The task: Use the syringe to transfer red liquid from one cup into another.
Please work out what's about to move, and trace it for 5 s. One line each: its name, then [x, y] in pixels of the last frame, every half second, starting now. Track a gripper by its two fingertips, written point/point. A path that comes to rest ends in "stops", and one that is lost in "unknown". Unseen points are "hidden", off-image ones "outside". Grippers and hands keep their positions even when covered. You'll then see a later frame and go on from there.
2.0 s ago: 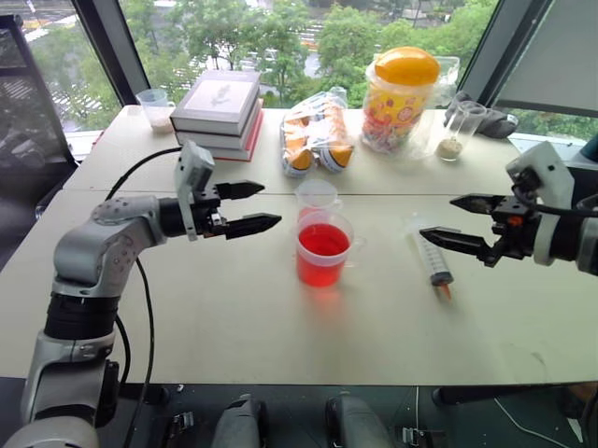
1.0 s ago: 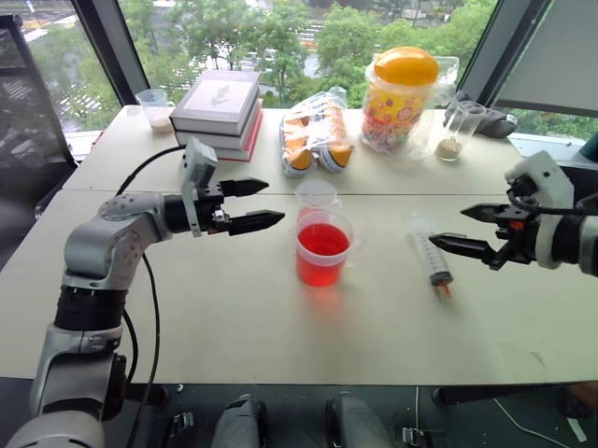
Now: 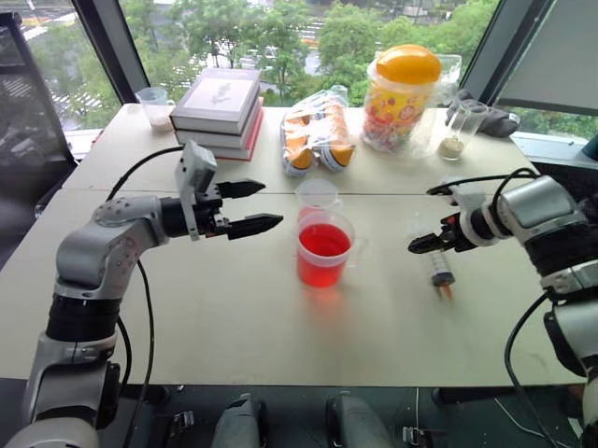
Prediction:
clear plastic syringe with orange tip: [433, 255] [429, 251] [408, 196] [362, 150] [339, 205] [335, 211] [331, 212] [334, 205] [329, 201] [328, 198] [330, 183]
left gripper: [266, 186]/[284, 217] [269, 186]/[288, 217] [280, 170]/[297, 203] [296, 152]/[310, 189] [312, 142]/[324, 179] [325, 133]/[336, 170] [337, 143]/[344, 167] [337, 149]/[343, 157] [335, 142]/[340, 149] [335, 135]/[339, 143] [291, 149]/[297, 168]
right gripper: [407, 248]/[417, 243] [407, 246]/[418, 232] [384, 192]/[403, 181] [340, 150]/[371, 143] [321, 205]/[352, 197] [317, 212]/[349, 203] [312, 214]/[343, 204] [314, 205]/[346, 195] [310, 205]/[341, 196] [310, 205]/[341, 196] [310, 191]/[343, 180]

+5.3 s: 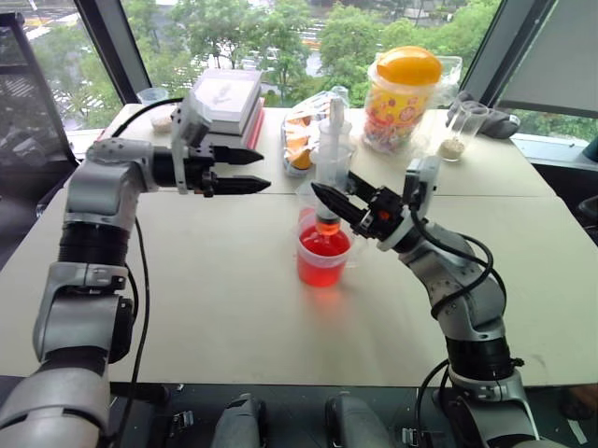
clear plastic syringe with orange tip: [332, 174] [324, 160] [316, 151] [315, 149] [315, 150] [314, 155] [312, 158] [311, 160] [310, 153] [361, 125] [411, 159]
left gripper: [264, 157]/[272, 184] [276, 124]/[286, 150] [299, 91]/[312, 118] [306, 93]/[320, 117] [310, 101]/[322, 117] [317, 105]/[324, 110] [316, 112]/[322, 117] [314, 116]/[321, 121] [278, 115]/[292, 134] [259, 140]/[277, 170] [266, 166]/[283, 196]
right gripper: [310, 183]/[344, 170] [304, 167]/[335, 156] [298, 154]/[326, 145] [297, 151]/[324, 143] [297, 153]/[324, 144] [298, 157]/[325, 148] [296, 158]/[323, 148] [294, 158]/[321, 148] [293, 151]/[320, 141] [342, 124]/[362, 116] [388, 154]/[401, 148]

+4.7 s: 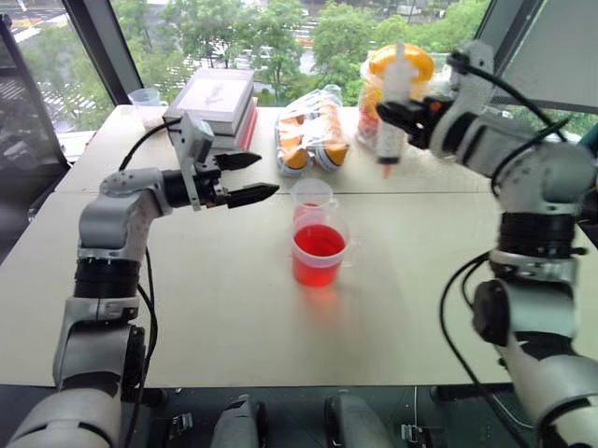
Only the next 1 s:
clear plastic syringe with orange tip: [394, 110] [423, 192] [441, 261]
left gripper: [263, 157]/[279, 188] [269, 171]/[285, 202] [270, 185]/[287, 215]
right gripper: [376, 108]/[390, 102] [397, 185]/[408, 180] [415, 236]/[423, 232]

